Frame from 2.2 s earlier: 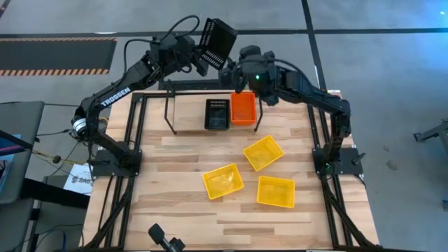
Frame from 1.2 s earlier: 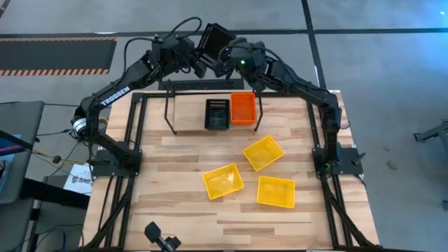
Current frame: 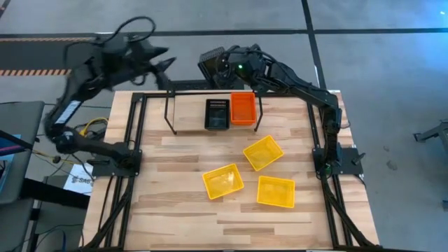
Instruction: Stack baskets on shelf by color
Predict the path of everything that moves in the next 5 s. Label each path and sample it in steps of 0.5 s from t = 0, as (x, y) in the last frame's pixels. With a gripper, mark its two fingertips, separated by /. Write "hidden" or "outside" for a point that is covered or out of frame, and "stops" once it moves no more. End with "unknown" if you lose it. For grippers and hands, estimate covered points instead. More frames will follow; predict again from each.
black plastic basket: (214, 68) (213, 78) (209, 107) (206, 109) (217, 110) (223, 112) (229, 115) (229, 114) (220, 110) stops
robot's left gripper: (168, 49)/(174, 57) (131, 78)/(137, 83) (130, 81)/(137, 87) (131, 82)/(137, 88) (129, 81)/(136, 86) stops
robot's right gripper: (228, 57)/(228, 57) (223, 66)/(223, 66) (219, 97)/(219, 97) (215, 99)/(215, 99) (224, 100)/(224, 100) (260, 88)/(260, 88) (275, 111)/(275, 111) (231, 99)/(231, 99) (226, 102)/(226, 102) stops

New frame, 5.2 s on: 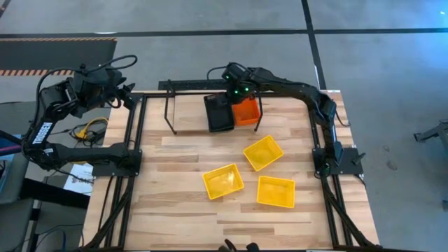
robot's right gripper: (226, 104)/(226, 104) (227, 110)/(227, 110) (221, 107)/(224, 106) (215, 94)/(219, 92) (207, 103)/(210, 102) (207, 104)/(208, 104) (206, 99)/(207, 98) (208, 100)/(208, 100) (208, 109)/(209, 109) (213, 118)/(214, 118) (207, 113)/(207, 113)

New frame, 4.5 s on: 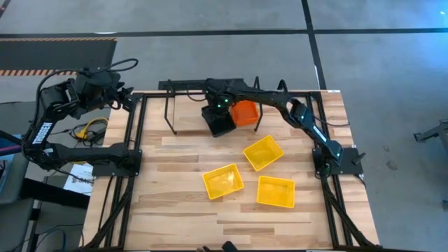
robot's left gripper: (125, 84)/(132, 88) (124, 85)/(132, 90) (124, 85)/(132, 90) (124, 85)/(132, 90) (124, 85)/(132, 90) (124, 86)/(132, 90) (124, 86)/(131, 91) (124, 86)/(131, 91) (124, 86)/(131, 91) (124, 87)/(131, 91) (140, 97)/(146, 101)
robot's right gripper: (213, 118)/(214, 118) (207, 113)/(207, 113) (208, 113)/(208, 113) (208, 100)/(208, 100) (222, 102)/(223, 102) (243, 112)/(243, 112) (244, 124)/(244, 124) (230, 120)/(231, 120) (234, 106)/(234, 106) (235, 100)/(235, 100) (228, 93)/(229, 93)

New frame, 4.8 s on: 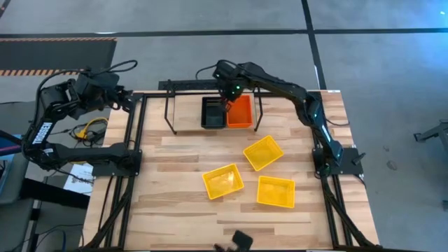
yellow plastic basket: (223, 181) (223, 181) (223, 181) (223, 181) (223, 181) (223, 181) (224, 179) (210, 148) (191, 108) (191, 110) (179, 102)
robot's left gripper: (125, 88)/(132, 92) (178, 113)/(181, 117) (219, 150)/(219, 153) (225, 148)/(226, 151) (212, 162)/(213, 167) (211, 167)/(214, 174) (213, 171)/(213, 172) (215, 151)/(215, 151) (166, 105)/(166, 105) (186, 120)/(186, 120) (168, 109)/(168, 109)
robot's right gripper: (228, 98)/(228, 98) (248, 75)/(249, 74) (273, 72)/(274, 71) (272, 74)/(273, 72) (272, 74)/(273, 72) (273, 75)/(274, 74) (273, 75)/(274, 74) (273, 75)/(274, 74) (284, 67)/(285, 65) (288, 62)/(289, 60) (290, 67)/(291, 66)

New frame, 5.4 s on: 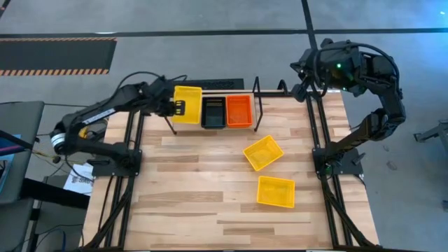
yellow plastic basket: (186, 105) (188, 109) (189, 110) (188, 111) (189, 111) (191, 110) (192, 109) (194, 115) stops
robot's left gripper: (175, 112)/(175, 112) (177, 115)/(177, 115) (179, 117)/(179, 117) (180, 118)/(180, 118) (177, 119)/(177, 119) (181, 115)/(182, 115) (180, 114)/(184, 115) (180, 116)/(185, 116) (178, 101)/(182, 101) (174, 93)/(177, 96) (181, 95)/(185, 99)
robot's right gripper: (289, 66)/(290, 65) (290, 67)/(291, 66) (290, 68)/(291, 66) (290, 68)/(291, 66) (290, 68)/(291, 66) (290, 68)/(291, 66) (290, 68)/(291, 66) (287, 70)/(288, 68) (285, 72)/(286, 71) (277, 101)/(277, 100) (283, 132)/(285, 130)

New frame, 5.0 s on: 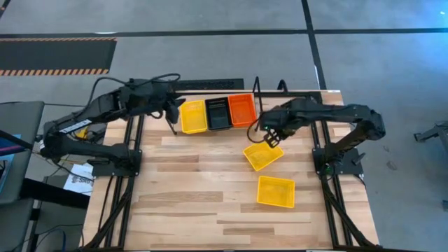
yellow plastic basket: (263, 153) (263, 153) (260, 152) (256, 152) (248, 145) (237, 117) (241, 114) (227, 113) (228, 110) (219, 106) (209, 104)
robot's left gripper: (181, 95)/(185, 99) (190, 101)/(194, 105) (191, 102)/(195, 105) (191, 102)/(194, 105) (191, 102)/(194, 105) (206, 100)/(210, 104) (216, 102)/(219, 109) (215, 99)/(220, 106) (220, 103)/(221, 105) (218, 98)/(218, 98) (190, 104)/(190, 104)
robot's right gripper: (283, 132)/(285, 130) (280, 140)/(285, 135) (273, 146)/(279, 140) (271, 147)/(274, 144) (253, 135)/(254, 135) (246, 100)/(246, 100) (248, 99)/(248, 99) (229, 94)/(230, 94) (231, 101)/(232, 100) (224, 98)/(225, 94) (268, 74)/(277, 63)

